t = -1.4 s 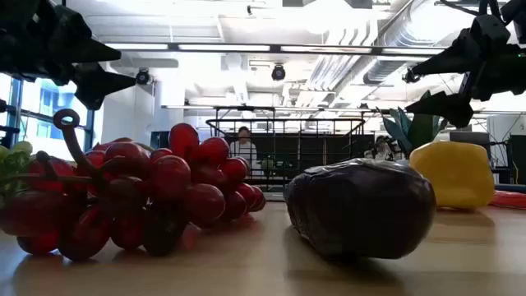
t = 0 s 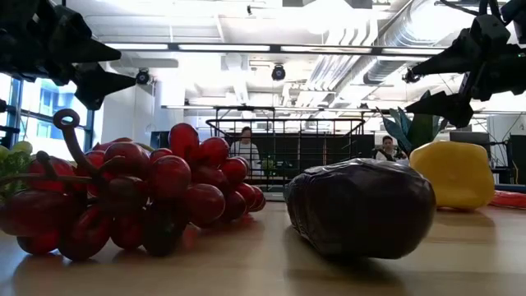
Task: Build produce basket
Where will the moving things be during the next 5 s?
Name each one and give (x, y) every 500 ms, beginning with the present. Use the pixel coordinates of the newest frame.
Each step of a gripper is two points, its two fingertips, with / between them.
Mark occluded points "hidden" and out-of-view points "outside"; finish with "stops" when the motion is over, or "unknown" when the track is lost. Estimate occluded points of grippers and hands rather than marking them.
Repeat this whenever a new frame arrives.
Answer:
robot's right gripper: (410, 75)/(406, 109) (410, 75)/(406, 109) (410, 75)/(406, 109) (410, 75)/(406, 109) (410, 75)/(406, 109) (410, 75)/(406, 109) (415, 73)/(406, 107) (432, 68)/(407, 97) (444, 38)/(412, 84) (457, 45)/(421, 86) (479, 59)/(421, 93)

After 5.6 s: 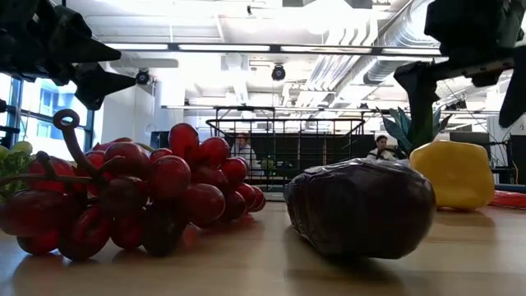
yellow bell pepper: (452, 175) (449, 174) (446, 173) (434, 165) (386, 129) (338, 93) (309, 78) (311, 96) (312, 113) (310, 141) (300, 168)
robot's right gripper: (497, 129)/(417, 132) (497, 172)/(412, 161) (479, 196)/(417, 185) (453, 175)/(408, 171) (328, 77)/(328, 90) (293, 60)/(308, 70) (301, 82)/(321, 88) (295, 122)/(315, 126) (300, 128)/(321, 131) (301, 130)/(325, 135) (299, 130)/(328, 139)

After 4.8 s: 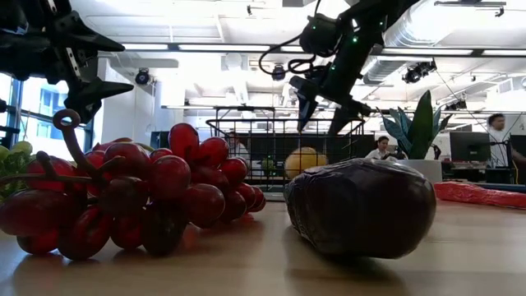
yellow bell pepper: (306, 165) (292, 171) stops
robot's left gripper: (134, 89)/(127, 54) (135, 90)/(130, 55) (140, 62)/(132, 25) (137, 39)/(129, 4) (142, 44)/(142, 18) (160, 49)/(162, 38) (167, 96)/(170, 94) (165, 128)/(165, 131) (160, 154)/(158, 161) (158, 168)/(156, 178) (156, 172)/(155, 176)
robot's right gripper: (300, 130)/(327, 138) (298, 130)/(327, 140) (292, 109)/(320, 124) (281, 82)/(307, 103) (273, 70)/(300, 96) (276, 63)/(298, 88) (294, 54)/(315, 78) (300, 60)/(321, 83) stops

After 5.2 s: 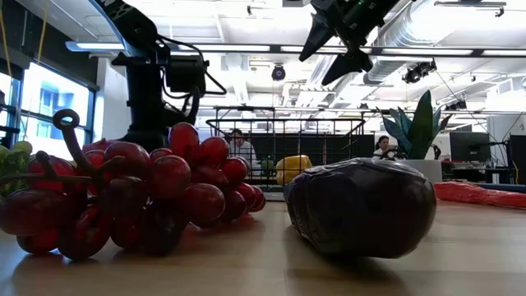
pink dragon fruit: (126, 167) (117, 164) (116, 145) (129, 119) (150, 92) (185, 58) (210, 59) (231, 69) (241, 105) (247, 126) (248, 133)
robot's left gripper: (154, 175)/(153, 176) (148, 175)/(148, 175) (153, 150)/(153, 150) (159, 118)/(159, 118) (179, 81)/(179, 81) (206, 38)/(206, 38) (223, 18)/(223, 18) (239, 53)/(239, 53) (247, 87)/(248, 87) (252, 109)/(253, 108) (252, 114)/(253, 113)

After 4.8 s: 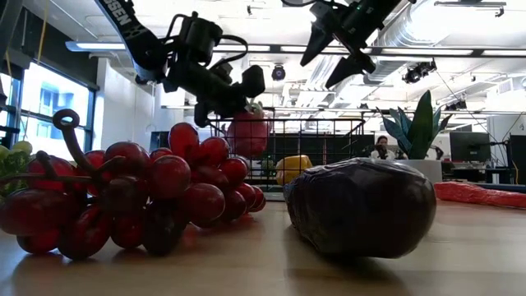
yellow bell pepper: (294, 171) (294, 171) (298, 171) (304, 171) (309, 171) stops
pink dragon fruit: (248, 132) (248, 134) (263, 159) (269, 161) (276, 162) stops
robot's left gripper: (252, 113)/(253, 112) (250, 115)/(255, 113) (249, 115)/(257, 111) (253, 72)/(260, 69) (223, 39)/(229, 34) (213, 36)/(216, 30) (205, 41)/(206, 34) (186, 52)/(185, 45) (186, 52)/(186, 46) (186, 53)/(188, 44) (183, 51)/(187, 41)
robot's right gripper: (302, 66)/(325, 86) (307, 71)/(330, 90) (317, 79)/(339, 96) (323, 72)/(347, 93) (339, 54)/(370, 82) (380, 54)/(421, 80) (417, 71)/(464, 84) (447, 104)/(490, 96) (471, 98)/(496, 93) outside outside

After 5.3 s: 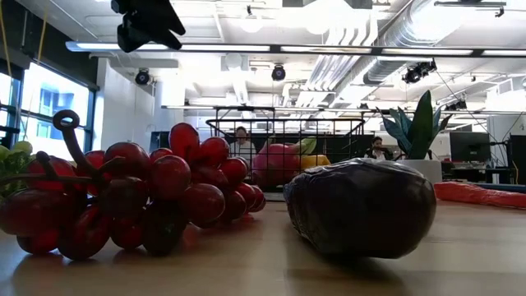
yellow star fruit: hidden hidden hidden hidden hidden hidden hidden hidden (461, 89) (301, 86) (261, 78)
robot's right gripper: outside outside outside outside outside outside outside outside (472, 60)/(454, 94) (301, 77)/(311, 98) (264, 59)/(275, 74)

